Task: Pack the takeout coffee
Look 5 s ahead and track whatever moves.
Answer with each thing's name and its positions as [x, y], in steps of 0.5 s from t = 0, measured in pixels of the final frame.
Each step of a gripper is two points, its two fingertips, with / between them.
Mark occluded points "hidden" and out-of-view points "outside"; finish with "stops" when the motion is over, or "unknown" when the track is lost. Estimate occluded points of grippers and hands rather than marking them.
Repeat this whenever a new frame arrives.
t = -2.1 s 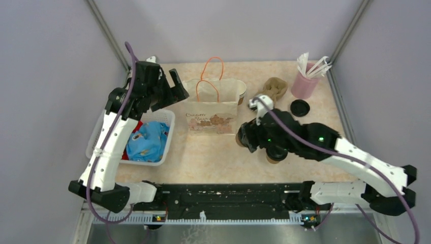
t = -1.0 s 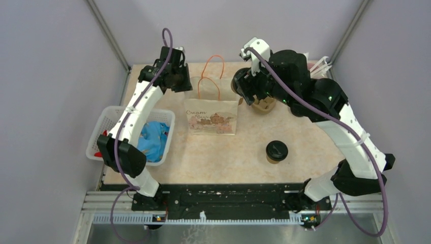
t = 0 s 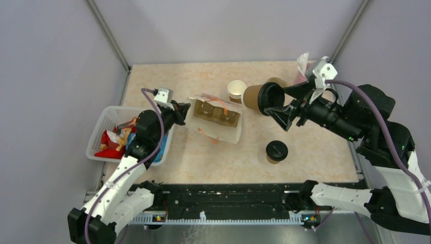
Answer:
brown coffee cup with black lid: [263, 98] [241, 118] [229, 127] hidden hidden hidden hidden hidden hidden hidden hidden
robot's left gripper: [189, 103]/[189, 103] [189, 105]/[189, 105] [190, 107]/[190, 107] [190, 111]/[190, 111] [190, 115]/[190, 115] [189, 118]/[189, 118] [189, 119]/[189, 119] [191, 123]/[191, 123] [193, 126]/[193, 126] stops
robot's right gripper: [265, 106]/[279, 90] [245, 126]/[253, 108] [231, 133]/[237, 114] [226, 131]/[228, 113] [224, 135]/[225, 117] [224, 139]/[224, 122] [221, 140]/[221, 123] [227, 134]/[229, 119] [227, 128]/[229, 113] [225, 127]/[228, 112] [221, 126]/[221, 110]

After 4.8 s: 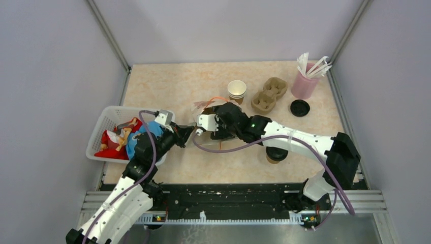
robot's right gripper: [224, 127]/[225, 111] [220, 130]/[219, 114] [222, 128]/[221, 113] [221, 123]/[221, 108] [216, 121]/[216, 106] [218, 121]/[219, 106] [219, 123]/[220, 108] [218, 122]/[218, 108] [217, 123]/[218, 108] [222, 133]/[223, 118] [224, 146]/[225, 131]

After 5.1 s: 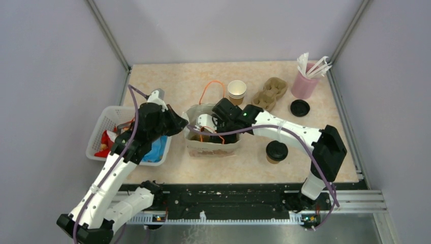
brown coffee cup with black lid: hidden hidden hidden hidden hidden [229, 140] [229, 140] [229, 140] hidden [222, 127] [222, 127]
robot's left gripper: [187, 121]/[187, 121] [176, 117]/[184, 115] [160, 109]/[170, 107] [159, 107]/[170, 105] [164, 107]/[176, 106] [170, 109]/[187, 108] [179, 117]/[197, 114] [190, 125]/[204, 118] [194, 131]/[204, 123] [190, 132]/[203, 126] [168, 107]/[180, 102]
robot's right gripper: [222, 147]/[223, 132] [220, 149]/[221, 134] [220, 148]/[221, 134] [222, 148]/[226, 130] [219, 144]/[225, 125] [218, 130]/[229, 111] [233, 108]/[256, 101] [235, 119]/[252, 126] [221, 100]/[234, 108] [237, 83]/[253, 89] [249, 125]/[264, 129]

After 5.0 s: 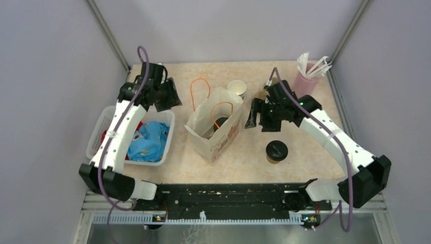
paper bag with orange handles: [216, 124] [216, 124] [223, 128] stops
brown cardboard cup carrier: [217, 134] [217, 134] [225, 137] stops
robot's left gripper: [171, 107]/[181, 103] [193, 122]/[198, 121] [205, 148]/[210, 146] [200, 156]/[204, 154] [215, 157]/[220, 155] [190, 142]/[204, 137] [180, 130]/[198, 126] [179, 128]/[197, 125] [178, 128]/[197, 126] [177, 126]/[196, 124] [172, 113]/[192, 110]
robot's right gripper: [247, 126]/[262, 130] [241, 137]/[251, 141] [229, 116]/[240, 118] [239, 127]/[250, 128] [227, 107]/[239, 108] [264, 126]/[285, 126] [268, 143]/[288, 147] [269, 146]/[289, 150] stops

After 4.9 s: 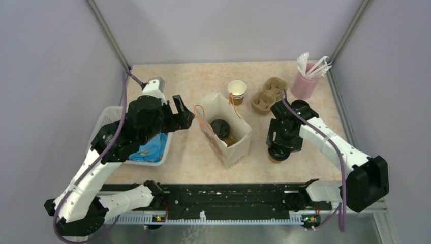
brown coffee cup with black lid: [278, 152] [268, 120] [245, 89] [231, 110] [220, 127] [225, 130] [226, 131] hidden hidden hidden hidden
robot's left gripper: [173, 117]/[193, 114] [168, 77]/[189, 72] [195, 94]/[209, 94] [209, 100]/[215, 101] [214, 98]/[214, 98] [213, 95]/[213, 95] [210, 92]/[210, 92] [209, 99]/[209, 99] [208, 105]/[208, 105] [209, 102]/[209, 102] [207, 107]/[207, 107]
robot's right gripper: [271, 146]/[289, 151] [271, 119]/[289, 119] [231, 88]/[247, 83] [225, 108]/[242, 102] [214, 124]/[231, 115] [219, 128]/[236, 119] [215, 128]/[230, 119] [220, 126]/[234, 116] [226, 129]/[240, 117] [229, 131]/[241, 118] [227, 132]/[237, 117]

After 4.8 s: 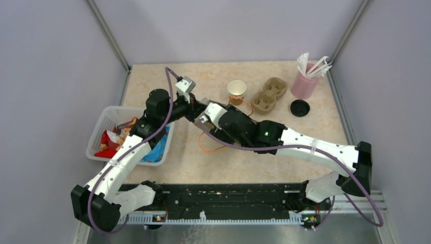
paper bag with orange handles: [223, 123] [224, 124] [224, 125] [222, 125] [221, 125] [220, 125] [220, 126] [218, 126] [217, 122] [215, 118] [213, 117]
robot's left gripper: [208, 105]/[208, 105] [206, 107]/[206, 107] [206, 107]/[206, 107] [206, 107]/[206, 107] [205, 108]/[205, 108] [204, 110]/[204, 110] [206, 110]/[206, 110] [207, 113]/[207, 113] [204, 111]/[204, 111] [197, 107]/[197, 107] [191, 105]/[191, 105]
robot's right gripper: [225, 131]/[235, 117] [231, 134]/[239, 119] [232, 134]/[238, 119] [230, 134]/[234, 119] [227, 131]/[230, 116] [229, 134]/[231, 119] [229, 135]/[232, 120] [228, 139]/[230, 123] [226, 133]/[230, 118] [224, 133]/[228, 119] [221, 132]/[225, 118]

